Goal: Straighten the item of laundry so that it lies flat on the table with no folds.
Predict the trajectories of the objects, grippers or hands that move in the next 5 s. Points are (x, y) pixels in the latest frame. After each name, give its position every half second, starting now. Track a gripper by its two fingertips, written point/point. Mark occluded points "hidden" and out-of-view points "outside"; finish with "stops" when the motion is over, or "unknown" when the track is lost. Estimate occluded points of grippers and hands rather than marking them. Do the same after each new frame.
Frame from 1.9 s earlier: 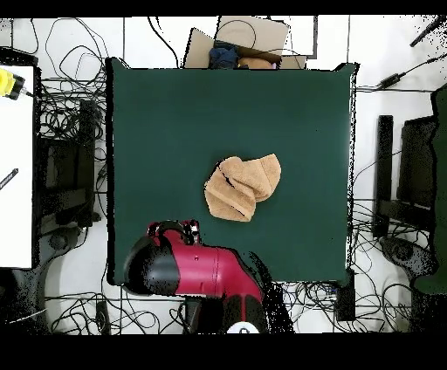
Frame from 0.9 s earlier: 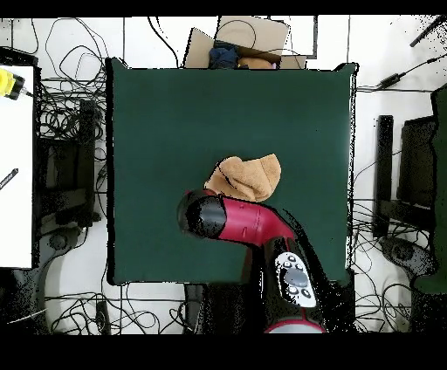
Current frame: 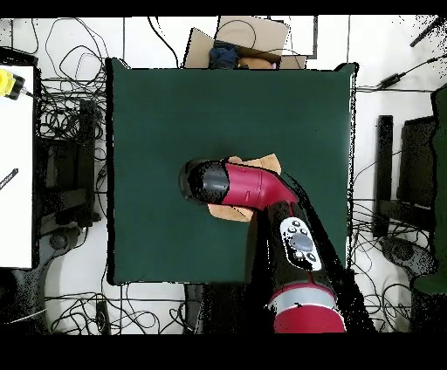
tan towel: (242, 187) (242, 187) (242, 187) (242, 187) (238, 188) (232, 189) (228, 191) stops
robot gripper: (209, 192)/(214, 176) (218, 180)/(220, 164) (247, 180)/(249, 163) (265, 184)/(268, 167) (256, 188)/(259, 171) (240, 191)/(243, 175) (233, 194)/(236, 177) (232, 195)/(235, 178) (231, 194)/(234, 179) (230, 190)/(232, 182) (230, 188)/(231, 184)

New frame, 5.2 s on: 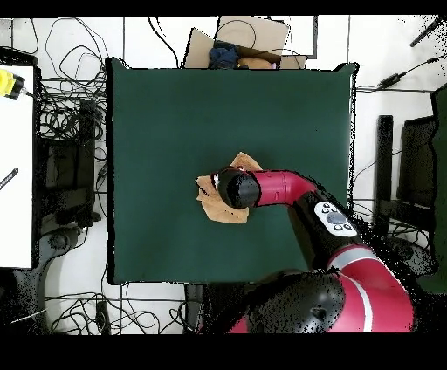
tan towel: (228, 191) (231, 195) (232, 197) (234, 199) (235, 202) (237, 204) (242, 210) (248, 219) stops
robot gripper: (230, 188)/(231, 184) (233, 194)/(234, 189) (235, 196)/(236, 192) (237, 198)/(238, 194) (240, 202)/(241, 197) (243, 208)/(244, 199) (252, 216)/(252, 202) (273, 227)/(272, 210) (286, 230)/(285, 213) (279, 225)/(279, 208) (260, 221)/(259, 204)

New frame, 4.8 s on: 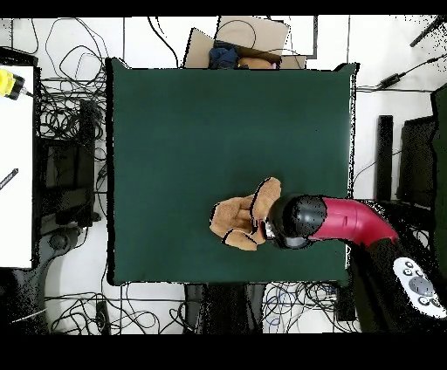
tan towel: (248, 217) (248, 217) (248, 217) (248, 217) (250, 219) (260, 223) (280, 232) (281, 228) (279, 227) stops
robot gripper: (266, 223)/(265, 206) (244, 217)/(244, 200) (231, 214)/(230, 198) (217, 217)/(218, 201) (217, 221)/(218, 204) (229, 224)/(229, 207) (249, 228)/(248, 211) (256, 225)/(256, 209) (252, 221)/(251, 205) (241, 214)/(240, 198) (225, 207)/(225, 190)

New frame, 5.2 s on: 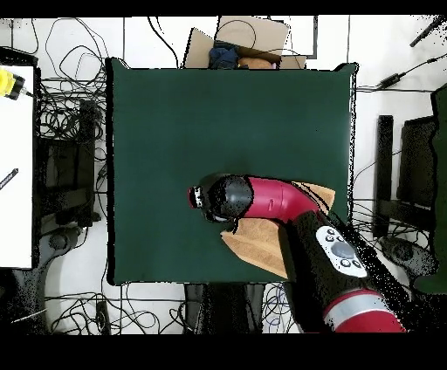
robot gripper: (219, 204)/(218, 187) (222, 199)/(222, 182) (214, 181)/(213, 164) (216, 169)/(215, 152) (220, 158)/(219, 141) (240, 162)/(239, 145) (257, 178)/(258, 161) (259, 193)/(260, 176) (258, 196)/(260, 180) (259, 194)/(260, 182) (259, 190)/(260, 186)

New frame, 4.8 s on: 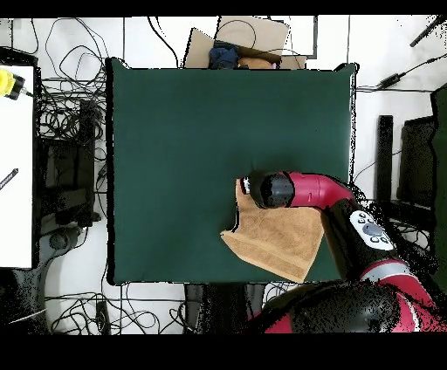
robot gripper: (259, 190)/(260, 186) (258, 190)/(259, 185) (256, 188)/(256, 184) (242, 187)/(242, 183) (241, 188)/(241, 184) (241, 189)/(241, 185) stops

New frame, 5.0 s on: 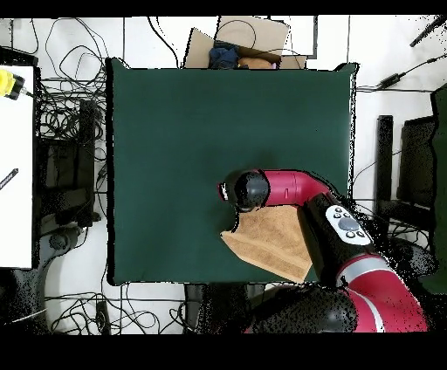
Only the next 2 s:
robot gripper: (240, 192)/(240, 188) (240, 192)/(240, 188) (242, 193)/(242, 188) (255, 196)/(255, 192) (261, 199)/(261, 194)

